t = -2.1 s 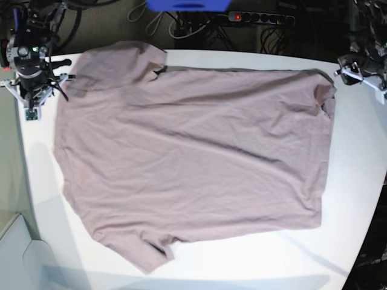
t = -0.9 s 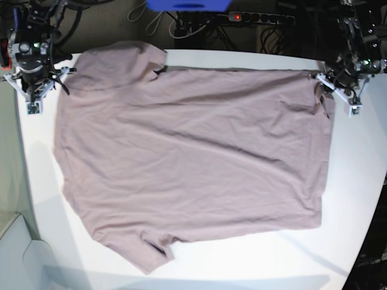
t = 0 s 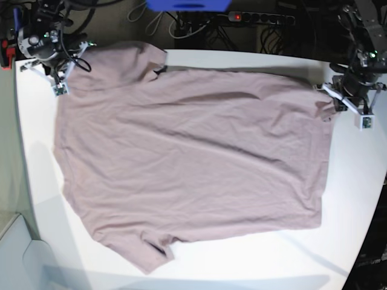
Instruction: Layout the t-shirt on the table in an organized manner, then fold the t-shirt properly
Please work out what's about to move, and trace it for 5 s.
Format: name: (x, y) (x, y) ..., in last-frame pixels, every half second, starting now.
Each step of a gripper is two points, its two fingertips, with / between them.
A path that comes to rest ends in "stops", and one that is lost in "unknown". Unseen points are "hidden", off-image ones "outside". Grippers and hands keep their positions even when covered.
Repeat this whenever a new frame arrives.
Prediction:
pink t-shirt: (184, 152) (184, 152) (184, 152) (184, 152) (183, 153) (182, 154) (181, 157) (185, 168) (188, 178) (189, 178) (191, 179)
robot's left gripper: (338, 109)/(337, 109) (337, 108)/(336, 108) (337, 108)/(336, 108) (337, 108)/(336, 108) (337, 108)/(336, 108) (337, 109)/(336, 109) (341, 133)/(340, 133) (340, 136)/(339, 136) (353, 145)/(352, 146) (353, 155)/(352, 156) (342, 149)/(341, 150)
robot's right gripper: (68, 69)/(68, 69) (78, 66)/(67, 68) (88, 62)/(76, 65) (91, 60)/(76, 64) (95, 60)/(82, 63) (87, 64)/(86, 64) (80, 93)/(79, 93) (71, 128)/(70, 128) (73, 144)/(72, 144) (79, 154)/(78, 154) (91, 149)/(90, 149)

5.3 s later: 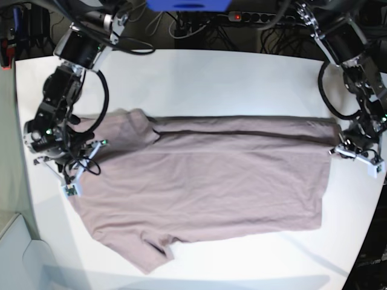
pink t-shirt: (192, 179) (192, 182) (192, 182) (191, 182) (190, 182) (190, 182) (190, 182) (189, 180) (191, 191) stops
robot's left gripper: (343, 155)/(342, 155) (344, 162)/(344, 162) (345, 152)/(334, 157) (350, 140)/(327, 150) (343, 132)/(325, 140) (333, 136)/(333, 136) (334, 136)/(333, 136) (335, 132)/(335, 132) (355, 178)/(355, 179) (358, 171)/(357, 172) (361, 164)/(360, 165)
robot's right gripper: (86, 165)/(85, 165) (90, 169)/(89, 169) (90, 167)/(76, 170) (74, 152)/(59, 156) (71, 137)/(56, 141) (68, 131)/(54, 134) (79, 129)/(64, 131) (58, 132)/(57, 132) (50, 179)/(48, 180) (57, 178)/(56, 178) (53, 177)/(51, 177)

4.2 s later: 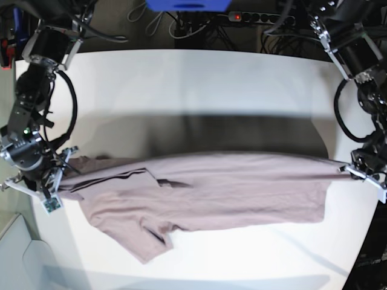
pink t-shirt: (191, 196) (191, 193) (192, 193) (190, 184) (187, 151) (188, 135) (187, 132) stops
robot's left gripper: (354, 175)/(353, 175) (363, 172)/(362, 172) (367, 165)/(366, 165) (364, 158)/(363, 158) (349, 113)/(349, 113) (340, 86)/(339, 86) (340, 83)/(339, 83) (340, 79)/(339, 79) (360, 73)/(349, 77) (361, 75)/(348, 80) (365, 79)/(347, 86)
robot's right gripper: (52, 186)/(51, 187) (56, 183)/(55, 184) (54, 173)/(53, 173) (49, 151)/(48, 152) (59, 93)/(58, 94) (72, 70)/(71, 71) (59, 68)/(58, 69) (61, 65)/(49, 70) (48, 71)/(35, 75) (41, 78)/(28, 81) (32, 92)/(18, 95)

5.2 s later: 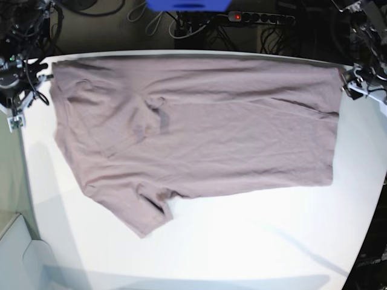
pink t-shirt: (187, 129) (187, 129) (187, 129) (187, 129) (187, 129) (187, 129) (187, 129) (187, 129) (188, 130) (190, 129) (190, 120)
robot's left gripper: (367, 87)/(349, 95) (381, 131)/(362, 140) (386, 147)/(367, 157) (386, 147)/(367, 157) (386, 146)/(367, 156) (365, 176)/(343, 187) (339, 174)/(317, 182) (330, 179)/(311, 183) (321, 184)/(320, 185) (326, 188)/(325, 188) (329, 181)/(328, 182)
robot's right gripper: (31, 107)/(17, 110) (80, 180)/(67, 183) (106, 198)/(93, 200) (85, 204)/(71, 203) (88, 190)/(84, 189) (86, 189)/(85, 189) (86, 189)/(86, 189) (86, 189)/(85, 189) (87, 191)/(86, 191) (75, 193)/(74, 193) (68, 170)/(67, 171)

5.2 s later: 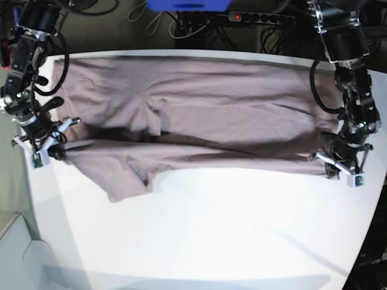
pink t-shirt: (190, 117) (191, 105) (188, 101) (187, 99) (186, 97) (185, 94) stops
robot's left gripper: (329, 175)/(328, 175) (345, 144)/(344, 145) (341, 122)/(340, 123) (336, 113)/(335, 113) stops
robot's right gripper: (64, 159)/(64, 159) (64, 140)/(63, 140) (64, 139)/(63, 139) (64, 134)/(63, 135) (57, 119)/(56, 120) (57, 112)/(56, 112) (71, 96)/(70, 96) (62, 103)/(45, 107) (80, 139)/(63, 147) (111, 149)/(94, 156) (120, 146)/(113, 149)

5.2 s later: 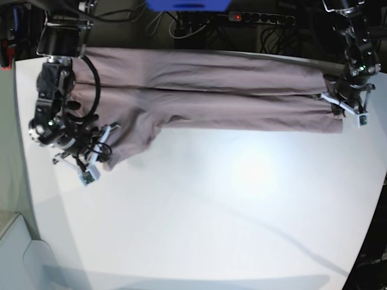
pink t-shirt: (186, 94) (193, 91) (194, 91) (194, 92) (194, 93) (193, 93) (190, 94) (190, 96) (188, 99) (172, 98) (158, 97)
robot's left gripper: (336, 113)/(334, 113) (335, 114)/(334, 114) (335, 117)/(334, 117) (339, 113)/(328, 115) (360, 112)/(333, 117) (353, 106)/(328, 114) (334, 116)/(315, 116) (327, 115)/(324, 115) (329, 144)/(326, 144) (236, 133)/(233, 132) (180, 118)/(177, 118)
robot's right gripper: (110, 156)/(109, 156) (79, 121)/(79, 121) (85, 96)/(85, 96) (88, 98)/(87, 98) (88, 98)/(87, 98) stops

